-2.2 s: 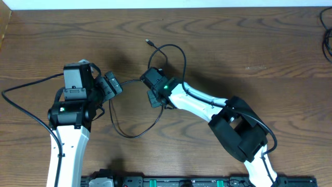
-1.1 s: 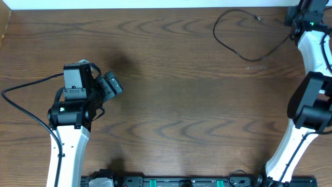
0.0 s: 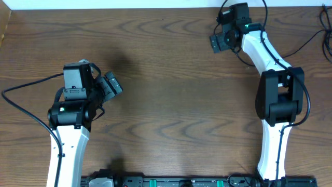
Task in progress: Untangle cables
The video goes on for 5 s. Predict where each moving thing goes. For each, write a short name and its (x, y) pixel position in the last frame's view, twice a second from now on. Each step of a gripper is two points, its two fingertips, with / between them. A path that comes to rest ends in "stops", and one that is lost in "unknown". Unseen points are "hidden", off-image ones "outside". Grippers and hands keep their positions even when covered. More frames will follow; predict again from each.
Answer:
thin black USB cable: (270, 39) (269, 36) (265, 22) (265, 11) (300, 27) (289, 34) (289, 34) (289, 34) (285, 32) (264, 26) (255, 27)
robot's right gripper: (214, 44)/(234, 38) (226, 50)/(226, 50) outside outside outside (272, 3)/(297, 6) (312, 27)/outside (318, 36)/outside (310, 45)/(310, 45) (292, 6)/(292, 6) (269, 20)/(291, 20)

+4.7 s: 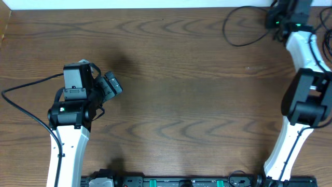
thin black USB cable: (255, 24) (254, 29) stops
robot's right gripper: (273, 11)/(273, 11) (275, 20)/(302, 20) outside (296, 10)/outside (274, 48)/(311, 41) (291, 72)/outside (281, 103)/outside (273, 150)/(331, 136) outside (294, 186)/outside (272, 147)/(326, 148)

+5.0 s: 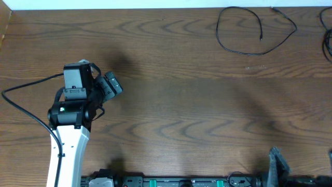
robot's left gripper: (92, 94)/(115, 80) (92, 94)/(115, 80) (92, 94)/(115, 80) (92, 94)/(115, 80) (92, 94)/(115, 80) (92, 94)/(115, 80) (92, 94)/(114, 80) (91, 92)/(114, 78) (88, 97)/(112, 83) (85, 112)/(113, 106) (87, 141)/(115, 138)
robot's right gripper: (272, 147)/(326, 148) (247, 122)/(285, 107) (236, 110)/(267, 97) (241, 105)/(271, 99) (244, 105)/(273, 103) stops

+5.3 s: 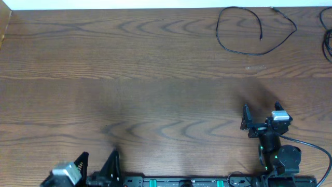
robot's left gripper: (88, 152)/(115, 150) (85, 162)/(111, 157) (67, 154)/(95, 147) (76, 126)/(101, 117) (83, 111)/(106, 103) (89, 107)/(112, 100) (89, 107)/(113, 101) (91, 110)/(114, 103) (91, 110)/(114, 103) (91, 110)/(114, 103) (94, 108)/(119, 104)

